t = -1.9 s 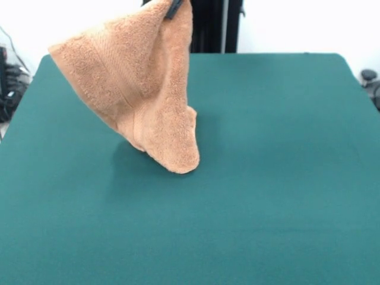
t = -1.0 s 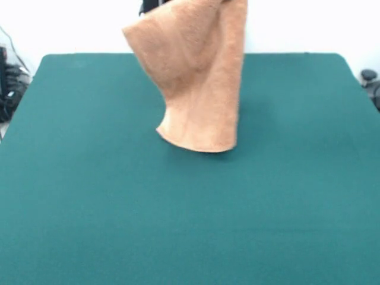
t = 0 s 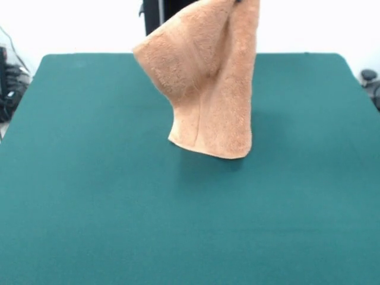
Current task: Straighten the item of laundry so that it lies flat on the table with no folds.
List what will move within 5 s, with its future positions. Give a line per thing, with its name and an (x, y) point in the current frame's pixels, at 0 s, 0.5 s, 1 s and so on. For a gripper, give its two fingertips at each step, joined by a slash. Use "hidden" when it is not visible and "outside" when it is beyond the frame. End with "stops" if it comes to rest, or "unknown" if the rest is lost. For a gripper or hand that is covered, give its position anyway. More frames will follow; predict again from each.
orange towel: (207, 76) (161, 68) (145, 69) (167, 78) (179, 79) (165, 85) (167, 88) (172, 91) (156, 106) (151, 112) (166, 116)
robot gripper: (221, 0)/(238, 2) (158, 0)/(174, 1) (143, 0)/(159, 1) (165, 1)/(182, 9) (180, 1)/(197, 9) (163, 13)/(180, 23) (167, 17)/(184, 26) (173, 21)/(189, 31) (133, 56)/(150, 68) (123, 77)/(141, 91) (152, 88)/(171, 100)

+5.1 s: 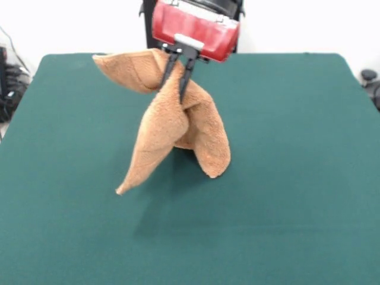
orange towel: (170, 117) (179, 121) (177, 120) (190, 118) (199, 117) (198, 117) (196, 116) (194, 116) (184, 123) (170, 145) (167, 154)
robot gripper: (160, 91)/(180, 103) (175, 97)/(194, 109) (171, 95)/(190, 107) (189, 91)/(207, 103) (201, 88)/(218, 100) (195, 88)/(217, 100) (186, 89)/(217, 102) (178, 88)/(212, 103) (158, 86)/(191, 99) (120, 79)/(153, 90) (127, 90)/(160, 98)

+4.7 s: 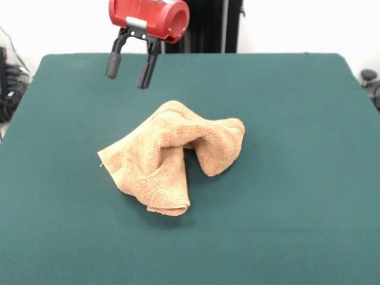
robot gripper: (110, 77)/(142, 88) (134, 96)/(168, 103) (162, 116)/(197, 119) (188, 131)/(224, 130) (203, 134)/(240, 132) (230, 141)/(265, 137) (256, 141)/(289, 135) (265, 120)/(298, 114) (238, 97)/(270, 93) (193, 99)/(225, 97) (179, 109)/(210, 110)

